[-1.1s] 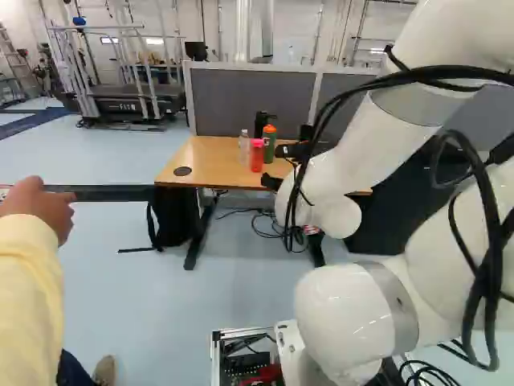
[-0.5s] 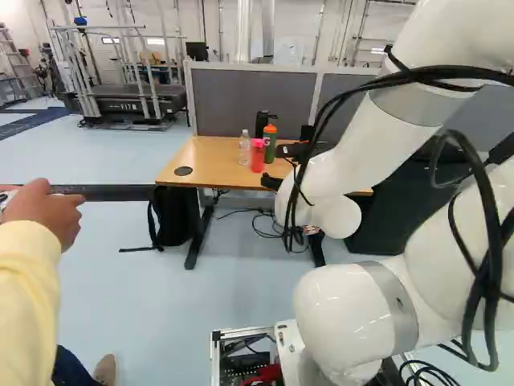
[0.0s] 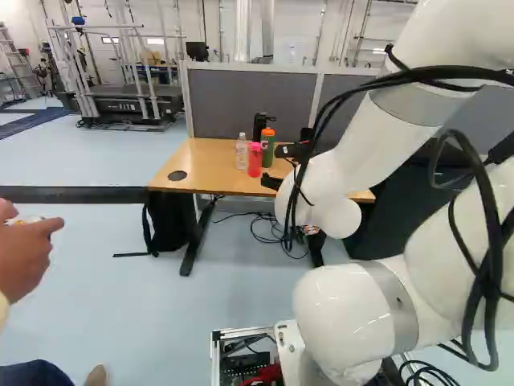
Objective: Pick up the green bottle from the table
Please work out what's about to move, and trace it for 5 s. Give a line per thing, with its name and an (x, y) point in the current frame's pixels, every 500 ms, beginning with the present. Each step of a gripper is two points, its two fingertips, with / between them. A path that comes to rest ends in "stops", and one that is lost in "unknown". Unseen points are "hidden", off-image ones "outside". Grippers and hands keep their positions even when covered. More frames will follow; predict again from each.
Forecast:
green bottle with orange cap: (267, 148) (253, 155) (240, 163) (234, 165) stops
robot's right gripper: (264, 173)/(299, 172) (264, 173)/(299, 172) (264, 173)/(299, 172) (264, 173)/(299, 171) (250, 173)/(282, 165) (245, 171)/(273, 159) (235, 171)/(260, 156) (227, 173)/(252, 162) (223, 169)/(247, 158) (221, 165)/(244, 154) (230, 159)/(230, 159)

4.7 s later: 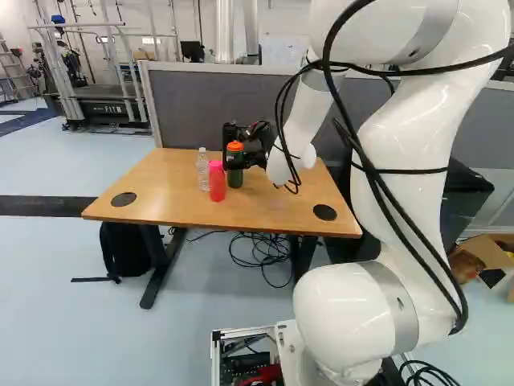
green bottle with orange cap: (234, 165) (236, 159) (238, 154) (246, 149) (254, 146) (262, 147) (262, 148) (263, 150) (266, 154) (271, 162) (276, 171)
robot's right gripper: (224, 163)/(237, 157) (230, 157)/(230, 156) (232, 150)/(232, 149) (239, 143)/(240, 143) (247, 141)/(248, 140) (256, 142)/(256, 142) (256, 142)/(257, 142) (257, 144)/(258, 144) (261, 148)/(261, 148) (267, 156)/(268, 156) (273, 164)/(274, 164)

